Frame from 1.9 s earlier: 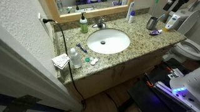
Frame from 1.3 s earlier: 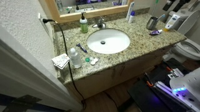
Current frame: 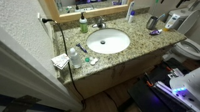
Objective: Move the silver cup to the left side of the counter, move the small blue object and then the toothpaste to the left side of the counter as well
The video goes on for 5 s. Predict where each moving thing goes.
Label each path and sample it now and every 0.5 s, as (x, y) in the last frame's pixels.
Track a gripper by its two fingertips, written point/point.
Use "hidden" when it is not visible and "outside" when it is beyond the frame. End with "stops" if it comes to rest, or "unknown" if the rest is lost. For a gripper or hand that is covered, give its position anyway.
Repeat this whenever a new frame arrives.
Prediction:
silver cup: (152, 23) (152, 23) (152, 23) (152, 23) (152, 23) (152, 23) (152, 23) (152, 23) (152, 23) (152, 21) (148, 18)
blue and white toothbrush: (157, 21) (157, 21) (157, 21) (157, 21) (157, 21) (157, 21) (157, 21) (157, 21) (157, 21) (157, 18) (153, 15)
gripper: (176, 7)/(162, 3) (172, 7)/(160, 2) (163, 2)/outside (160, 7)/(153, 1) (155, 13)/(149, 7) (155, 15)/(149, 10) (154, 17)/(149, 12) (153, 20)/(148, 15) (152, 20)/(149, 18) (151, 19)/(150, 19) (150, 7)/(150, 7)

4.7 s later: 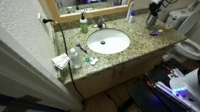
silver cup: (152, 20) (145, 16) (138, 13) (131, 11) (119, 16) (103, 20) (92, 23) (88, 26) (86, 31) (82, 31) (80, 32)
blue and white toothbrush: (157, 17) (150, 13) (144, 9) (137, 6) (124, 10) (109, 13) (97, 15) (93, 19) (90, 25) (87, 26) (83, 27)
gripper: (150, 16)/(150, 16) outside (142, 3)/(142, 3) (127, 6)/(127, 6) (111, 14)/(110, 14) (101, 16)/(100, 16) (83, 19)/(82, 19) (84, 25)/(83, 25) (80, 29)/(79, 29) (78, 29)/(77, 29) (75, 30)/(74, 30)

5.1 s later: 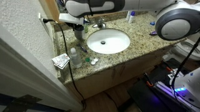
gripper: (75, 31)/(74, 30) (75, 32)/(75, 32) (75, 32)/(74, 32) (72, 28)/(65, 26) (73, 14)/(59, 9) outside outside outside outside outside outside

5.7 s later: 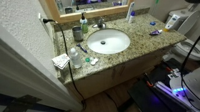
gripper: outside outside outside outside outside outside outside outside (170, 3)/(162, 1) (172, 6)/(163, 4) (162, 12)/(153, 10)

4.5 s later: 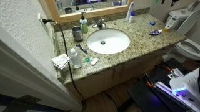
gripper: (172, 6)/(163, 4) (162, 11)/(154, 10) (161, 17)/(153, 15) (157, 21)/(150, 18) (155, 22)/(150, 18) (155, 22)/(149, 18) (154, 23)/(151, 19) (153, 23)/(149, 19) (146, 23)/(144, 19) (149, 23)/(148, 19) (148, 23)/(147, 19)

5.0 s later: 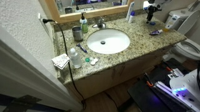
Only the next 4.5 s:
small blue object: (152, 23) (152, 23) (152, 23) (152, 23) (152, 23) (154, 20) (157, 15) (160, 9) (163, 5) (159, 4)
gripper: (148, 23)/(147, 19) (146, 23)/(148, 19) (146, 23)/(148, 19) (148, 23)/(150, 20) (153, 24)/(157, 21) (153, 25)/(156, 22) (154, 24)/(156, 22) (160, 13)/(161, 10) (165, 7)/(166, 5) (160, 7)/(159, 3)

